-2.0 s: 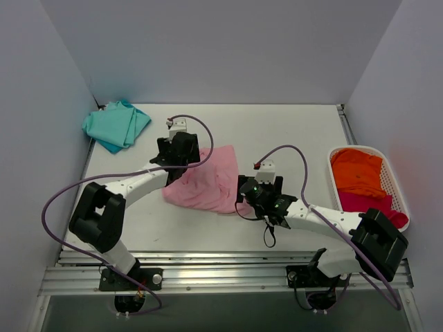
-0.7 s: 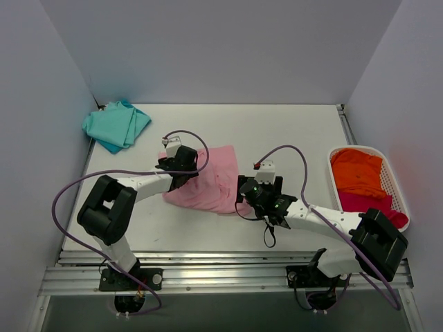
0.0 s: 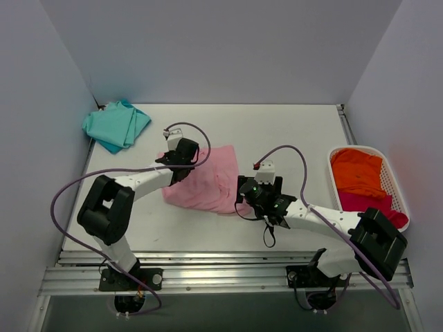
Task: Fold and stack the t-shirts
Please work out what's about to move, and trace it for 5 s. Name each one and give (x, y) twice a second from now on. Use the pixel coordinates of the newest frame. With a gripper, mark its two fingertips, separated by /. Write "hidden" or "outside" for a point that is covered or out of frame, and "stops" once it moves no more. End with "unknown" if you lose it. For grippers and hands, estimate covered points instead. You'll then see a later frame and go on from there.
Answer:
pink t-shirt: (203, 180) (190, 122) (190, 121) (212, 153) (216, 166) (215, 167) (215, 167) (215, 167) (215, 167) (215, 166) (217, 162)
robot's left gripper: (182, 165)/(183, 165) (165, 57)/(165, 57) (197, 33)/(197, 33) (173, 47)/(174, 47) (182, 131)/(200, 128) (172, 112)/(192, 107) (177, 152)/(196, 147) (176, 151)/(195, 145) (178, 154)/(196, 148) (179, 157)/(198, 151) (180, 157)/(198, 152)
robot's right gripper: (243, 191)/(267, 192) (245, 187)/(269, 189) (248, 185)/(273, 188) (250, 185)/(274, 188) (250, 185)/(274, 188) (229, 171)/(254, 173) (221, 125)/(242, 130) (216, 140)/(235, 146) (218, 146)/(231, 150) (226, 149)/(226, 149) (231, 143)/(231, 143)

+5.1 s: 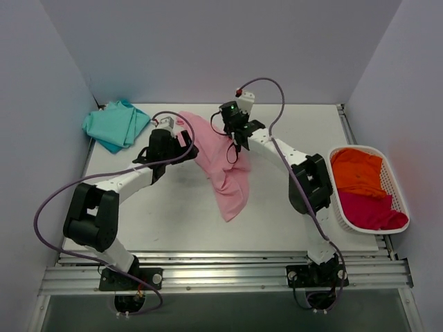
pink t-shirt: (218, 159) (225, 152) (225, 151) (225, 151) (225, 151) (218, 157) (218, 157) (219, 156) (218, 156) (219, 153) (226, 136)
robot's left gripper: (179, 155)/(198, 150) (193, 160)/(213, 157) (220, 198)/(236, 197) (226, 205)/(244, 203) (242, 203)/(242, 203) (206, 208)/(206, 208) (207, 208)/(207, 208) (206, 208)/(206, 208) (207, 208)/(207, 208) (198, 205)/(198, 205) (162, 150)/(162, 150)
robot's right gripper: (234, 124)/(234, 124) (269, 117)/(289, 128) (262, 122)/(283, 132) (263, 122)/(283, 131) (265, 121)/(285, 131) (243, 125)/(263, 133) (216, 140)/(235, 145) (229, 133)/(246, 140) (233, 141)/(238, 143) (240, 138)/(240, 138) (282, 71)/(282, 71)

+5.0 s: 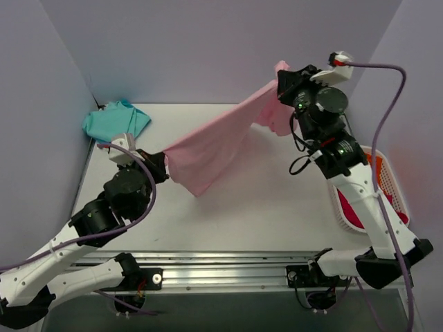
pink t-shirt: (226, 136) (242, 149) (226, 160) (231, 181) (237, 176) (237, 176) (237, 176) (237, 176) (240, 176) (238, 177) (232, 179)
robot's left gripper: (163, 153)/(163, 153) (131, 118)/(131, 118) (147, 99)/(147, 99) (158, 134)/(174, 132) (147, 115)/(169, 109) (177, 168)/(196, 163) (183, 179)/(195, 175) (193, 189)/(201, 186) (192, 192)/(192, 192) (185, 195)/(187, 194) (173, 193)/(193, 184)
robot's right gripper: (280, 71)/(280, 71) (311, 85)/(311, 85) (281, 53)/(281, 53) (250, 124)/(268, 130) (266, 93)/(286, 103) (278, 121)/(278, 121) (277, 123)/(277, 123) (277, 128)/(277, 128) (280, 121)/(280, 121) (286, 110)/(288, 113) (283, 107)/(295, 118)

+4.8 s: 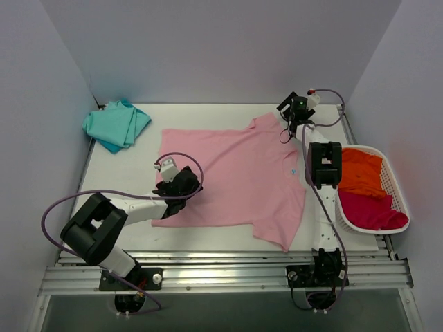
robot's left gripper: (178, 194)/(196, 183) (166, 179)/(186, 169) (146, 214)/(167, 199) (143, 225)/(156, 211) (153, 229)/(163, 217) (159, 221)/(159, 221) (161, 214)/(161, 214) (160, 212)/(160, 212) stops
robot's right gripper: (281, 105)/(292, 115) (281, 94)/(296, 106) (257, 156)/(278, 169) (256, 186)/(278, 197) (259, 182)/(282, 193) (256, 203)/(276, 211) (268, 222)/(289, 233) (266, 231)/(286, 244) (265, 231)/(280, 241) (275, 238)/(275, 238) (277, 233)/(277, 233)

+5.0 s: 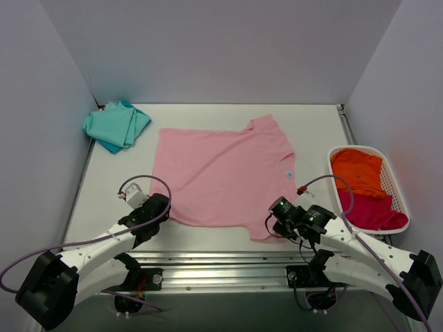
pink t-shirt: (229, 178) (228, 170) (226, 166) (224, 163) (222, 161) (221, 161) (221, 161) (222, 158) stops
robot's left gripper: (160, 210)/(160, 210) (159, 191)/(159, 191) (159, 184)/(159, 184) (159, 172)/(159, 172) (155, 168)/(168, 156) (149, 157)/(164, 146) (144, 164)/(158, 153) (144, 165)/(158, 155) (145, 165)/(158, 154) (145, 166)/(158, 156) (149, 158)/(163, 148)
robot's right gripper: (276, 229)/(276, 229) (277, 205)/(277, 205) (277, 184)/(277, 184) (273, 169)/(273, 169) (278, 164)/(294, 178) (260, 157)/(260, 157) (252, 183)/(252, 183) (257, 181)/(257, 181) (251, 152)/(251, 152) (259, 131)/(274, 141) (285, 142)/(302, 155)

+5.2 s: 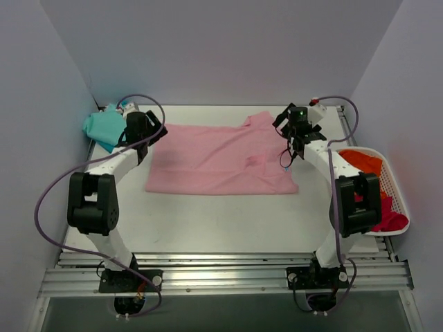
pink t-shirt: (224, 158) (224, 157) (223, 157) (222, 156) (223, 156) (223, 156) (222, 156) (220, 156) (219, 155) (217, 159) (214, 159)
robot's left gripper: (150, 135)/(164, 126) (148, 133)/(160, 124) (153, 132)/(164, 123) (153, 134)/(165, 126) (152, 134)/(164, 126) (151, 127)/(163, 120) (164, 128)/(167, 127) (162, 126)/(162, 126) (160, 128)/(160, 128) (153, 133)/(153, 132) (145, 137)/(145, 137)
robot's right gripper: (281, 121)/(296, 135) (279, 106)/(292, 117) (262, 104)/(274, 114) (255, 109)/(259, 112) (262, 112)/(262, 112) (264, 113)/(264, 113) (265, 114)/(265, 114) (266, 116)/(266, 116) (266, 105)/(266, 105) (268, 116)/(268, 116) (266, 118)/(266, 118)

